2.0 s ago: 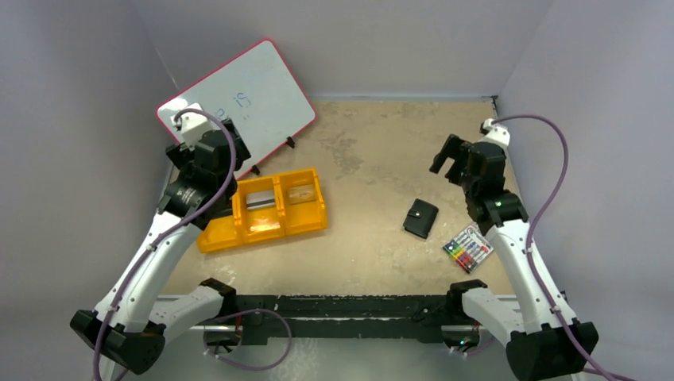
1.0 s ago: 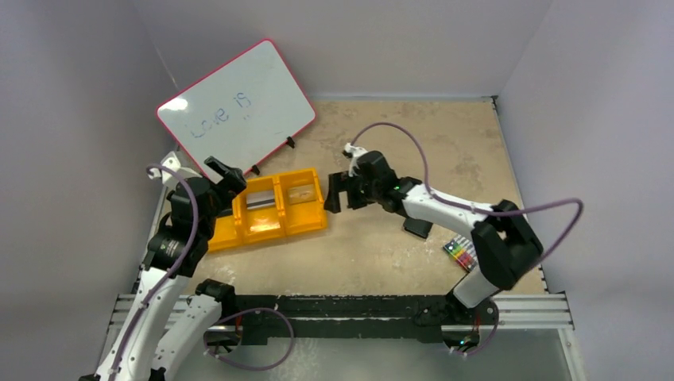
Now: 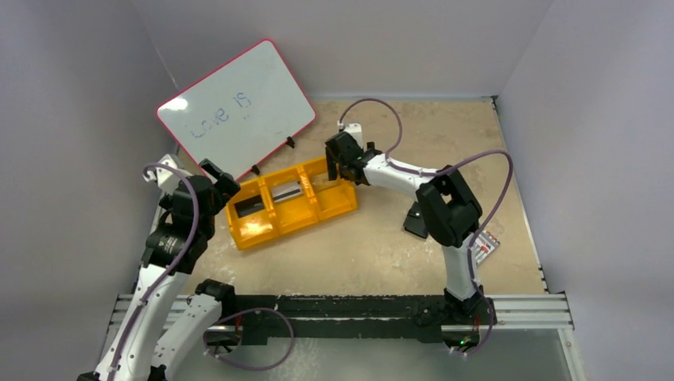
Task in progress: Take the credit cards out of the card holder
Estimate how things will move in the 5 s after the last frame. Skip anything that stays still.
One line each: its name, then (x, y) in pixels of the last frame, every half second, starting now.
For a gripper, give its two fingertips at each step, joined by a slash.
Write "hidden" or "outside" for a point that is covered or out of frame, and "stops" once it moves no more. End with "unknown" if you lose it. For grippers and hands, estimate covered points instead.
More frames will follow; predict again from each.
yellow three-compartment bin: (291, 203) (339, 184) (346, 182) (348, 178) (353, 174) stops
black card holder: (420, 218) (420, 218) (420, 218) (420, 218) (420, 218) (414, 219) (382, 230) (350, 242) (348, 246) stops
robot's left gripper: (202, 199)/(229, 176) (234, 201)/(260, 182) (277, 194)/(299, 179) (292, 169)/(313, 155) (273, 168)/(297, 155) (261, 180)/(286, 168) (273, 196)/(295, 188) (317, 231)/(338, 230) (332, 236)/(352, 236) (331, 238)/(347, 239) (329, 239)/(347, 242)
robot's right gripper: (340, 172)/(367, 169) (385, 157)/(411, 159) (396, 141)/(424, 144) (409, 202)/(436, 213) (419, 202)/(443, 219) (416, 204)/(433, 215) (387, 224)/(393, 227) (351, 234)/(358, 236) (354, 240)/(360, 243) stops

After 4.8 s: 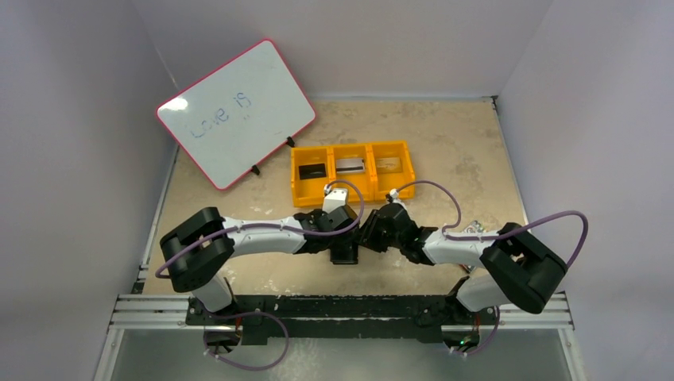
robot's left gripper: (330, 239)/(348, 241) (333, 241)/(345, 243) (332, 241)/(342, 242) (334, 240)/(335, 240) (316, 238)/(338, 238) (321, 243)/(336, 244) (318, 241)/(323, 241) (322, 242)/(324, 242) (330, 231)/(332, 231) stops
robot's right gripper: (351, 239)/(357, 242) (351, 238)/(357, 241) (349, 237)/(355, 239) (350, 240)/(353, 241) (351, 237)/(354, 238) (351, 237)/(355, 238) (351, 237)/(355, 238) (352, 236)/(362, 238) (346, 226)/(362, 228) (346, 231)/(361, 234) (360, 238)/(376, 241)

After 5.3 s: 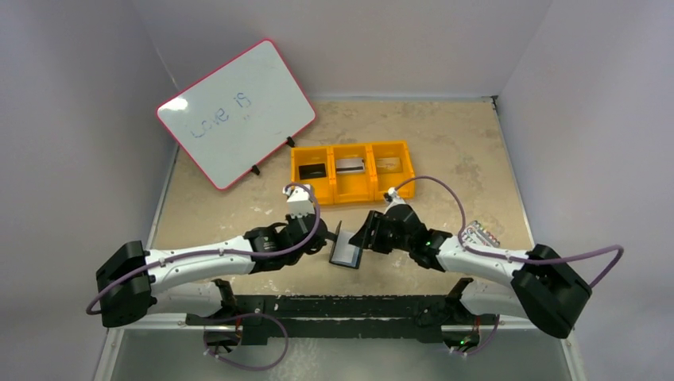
black card holder: (345, 247) (341, 248) (337, 249) (336, 249) (335, 249) stops
silver credit card: hidden hidden (348, 249) (348, 249) (347, 249) (347, 248) (347, 247) (346, 247) (344, 246) (340, 246) (335, 248)
robot's left gripper: (321, 228)/(323, 228) (302, 240)/(303, 240) (301, 246)/(303, 246) (301, 247)/(302, 246) (294, 245)/(301, 244) (323, 235)/(331, 234) (328, 243)/(335, 242) (330, 247)/(337, 246) (330, 248)/(336, 246) (327, 250)/(329, 249) (324, 250)/(325, 250)
robot's right gripper: (350, 241)/(360, 243) (342, 243)/(352, 246) (330, 239)/(339, 240) (317, 242)/(327, 243) (319, 243)/(324, 243) (327, 240)/(329, 241) (344, 233)/(349, 234) (348, 245)/(353, 246) (346, 243)/(348, 244) stops

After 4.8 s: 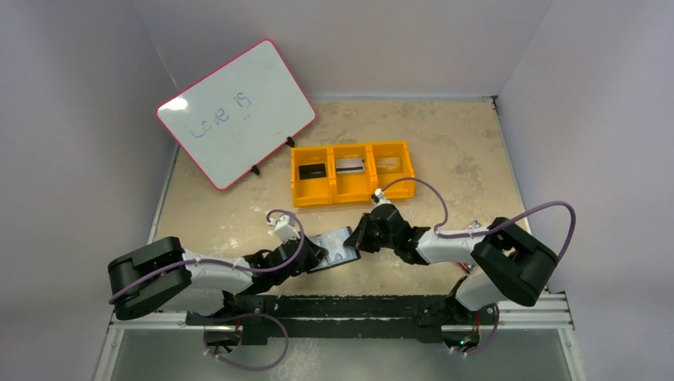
silver credit card: (337, 247) (331, 249) (325, 250) (325, 251) (324, 251) (321, 251) (319, 252) stops
robot's left gripper: (325, 250)/(326, 250) (322, 251)/(322, 250) (315, 251)/(316, 251) (317, 250)/(317, 250) (316, 251)/(317, 250) (313, 251)/(313, 250) (309, 250)/(310, 250) (311, 249)/(316, 247) (314, 247)/(318, 243) (316, 248)/(317, 246) (308, 248)/(309, 248)
robot's right gripper: (345, 244)/(345, 244) (343, 244)/(343, 244) (343, 243)/(343, 243) (339, 240)/(340, 240) (333, 241)/(334, 241) stops

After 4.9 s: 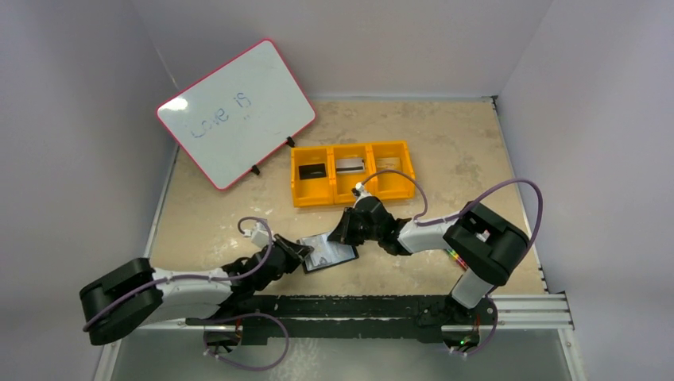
silver credit card: (317, 252) (307, 252) (317, 230) (326, 221) (345, 217) (349, 210) (349, 210) (350, 211) (350, 212) (362, 181) (371, 168)
robot's left gripper: (310, 248)/(311, 247) (300, 245)/(301, 245) (311, 223)/(311, 223) (320, 215)/(320, 215) (338, 207)/(338, 207) (343, 205)/(343, 205) (342, 205)/(342, 205) (343, 208)/(343, 208) (344, 208)/(344, 208) (322, 211)/(336, 208) (300, 223)/(318, 217)
robot's right gripper: (329, 239)/(329, 239) (329, 238)/(331, 238) (339, 211)/(356, 212) (374, 185)/(391, 185) (362, 201)/(364, 196) (357, 208)/(357, 206) (354, 210)/(354, 210) (356, 209)/(356, 209) (356, 208)/(356, 208) (362, 178)/(362, 178) (364, 168)/(364, 168)

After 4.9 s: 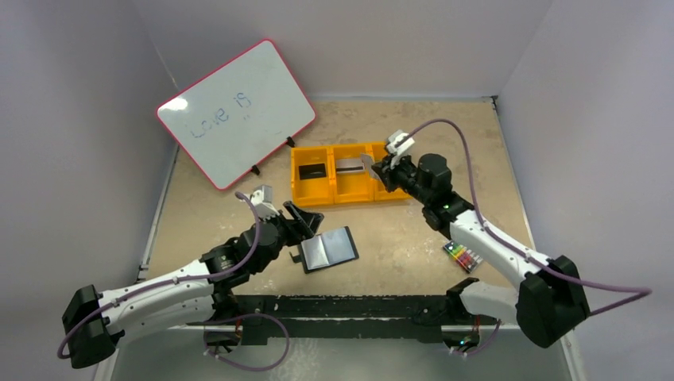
silver credit card: (371, 168) hidden hidden hidden hidden hidden hidden hidden hidden (350, 165) (350, 165)
robot's left gripper: (304, 220)/(321, 214) (282, 219)/(302, 213) (267, 222)/(287, 215) (261, 222)/(281, 214) (260, 223)/(281, 215) (255, 222)/(277, 214) (254, 222)/(275, 214) (254, 222)/(275, 214) (265, 223)/(287, 215) (289, 232)/(311, 227) (299, 239)/(317, 236)
robot's right gripper: (371, 166)/(371, 166) (360, 163)/(360, 163) (349, 157)/(349, 157) (349, 159)/(349, 159) (348, 159)/(348, 159) (347, 161)/(347, 161) (347, 160)/(347, 157) (341, 159)/(344, 143) (340, 155)/(356, 137) (341, 213)/(353, 211) (333, 236)/(340, 235)

